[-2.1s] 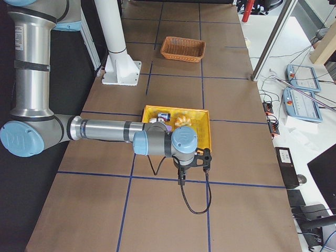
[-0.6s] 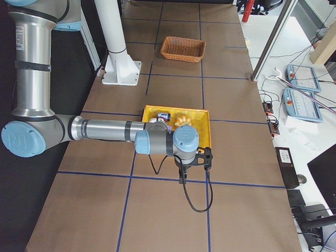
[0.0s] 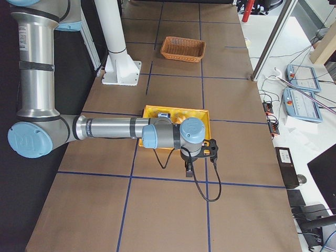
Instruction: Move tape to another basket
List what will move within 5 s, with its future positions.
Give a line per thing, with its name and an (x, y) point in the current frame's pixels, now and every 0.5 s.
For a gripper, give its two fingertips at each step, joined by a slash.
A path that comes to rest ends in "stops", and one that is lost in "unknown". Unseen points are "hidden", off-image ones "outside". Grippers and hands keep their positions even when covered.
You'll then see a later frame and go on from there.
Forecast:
yellow tape roll: hidden hidden hidden (187, 137) (187, 137) (187, 137) (188, 136) (191, 133) (195, 128) (200, 103) (199, 82)
robot's left gripper: outside outside outside outside outside outside outside outside outside outside (193, 4)/(193, 6)
robot's right gripper: (188, 154)/(189, 172) (197, 138)/(200, 155) (195, 125)/(196, 141) (192, 126)/(192, 140) (190, 132)/(191, 146) (188, 133)/(189, 146) (186, 136)/(187, 147) (188, 140)/(188, 143) (194, 132)/(194, 135) (202, 105)/(202, 108) (196, 86)/(196, 89)

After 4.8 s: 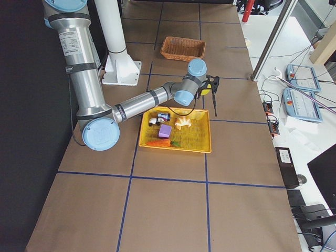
yellow tape roll: (203, 88) (193, 74) (183, 61) (174, 51) (166, 43) (161, 41) (158, 39) (156, 39) stops
robot's left gripper: outside/(192, 1) (190, 15)/(191, 16) (184, 24)/(186, 23) (183, 23)/(187, 19) (177, 26)/(182, 18) (170, 26)/(176, 15) (161, 29)/(168, 18) (157, 32)/(164, 22) (154, 34)/(161, 23) (151, 37)/(159, 27) (152, 38)/(159, 29)
robot's right gripper: (200, 92)/(199, 95) (190, 77)/(189, 80) (181, 66)/(180, 69) (173, 55)/(172, 57) (165, 47)/(165, 50) (161, 44)/(160, 46) (156, 44)/(155, 47) (153, 43)/(152, 45) stops

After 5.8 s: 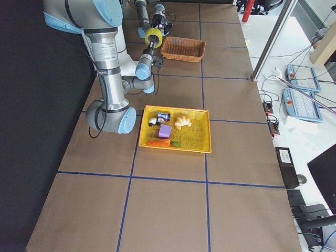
yellow tape roll: (153, 38) (153, 37) (153, 37) (157, 34) (162, 30) (170, 30) (177, 30) (182, 31) (183, 35) (183, 39) (181, 43)
robot's left gripper: (153, 37)/(159, 30) (154, 37)/(158, 31) (155, 35)/(157, 33) (157, 34)/(159, 31) (165, 29)/(166, 26) (175, 28)/(176, 27) (181, 30)/(182, 29) (184, 34)/(184, 33) (185, 38)/(185, 38) (183, 44)/(183, 44) (182, 47)/(182, 48)
robot's right gripper: (153, 42)/(152, 45) (153, 42)/(152, 45) (153, 40)/(151, 49) (154, 40)/(150, 52) (156, 43)/(153, 55) (167, 57)/(166, 70) (180, 70)/(180, 83) (184, 72)/(184, 84) (190, 82)/(192, 94) (191, 98)/(195, 110) (191, 109)/(196, 122)

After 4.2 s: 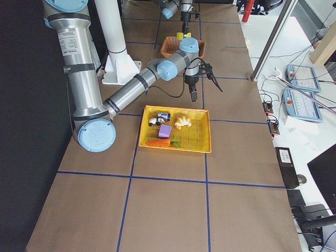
yellow tape roll: (184, 37) (182, 41) (180, 44) (180, 47) stops
robot's left gripper: (184, 41)/(184, 41) (182, 46)/(182, 47) (181, 49)/(181, 50) (179, 50)/(179, 52) (182, 37)/(181, 43) (187, 20)/(185, 26) (188, 7)/(187, 12) (190, 1)/(188, 5) outside/(187, 1) stops
robot's right gripper: (191, 89)/(194, 101) (190, 105)/(195, 117) (191, 111)/(195, 125) (191, 115)/(195, 129) (193, 116)/(197, 130) (193, 118)/(196, 134) (186, 140)/(188, 158) (179, 160)/(181, 179) (178, 162)/(180, 181) (179, 161)/(179, 180) (178, 160)/(178, 179)

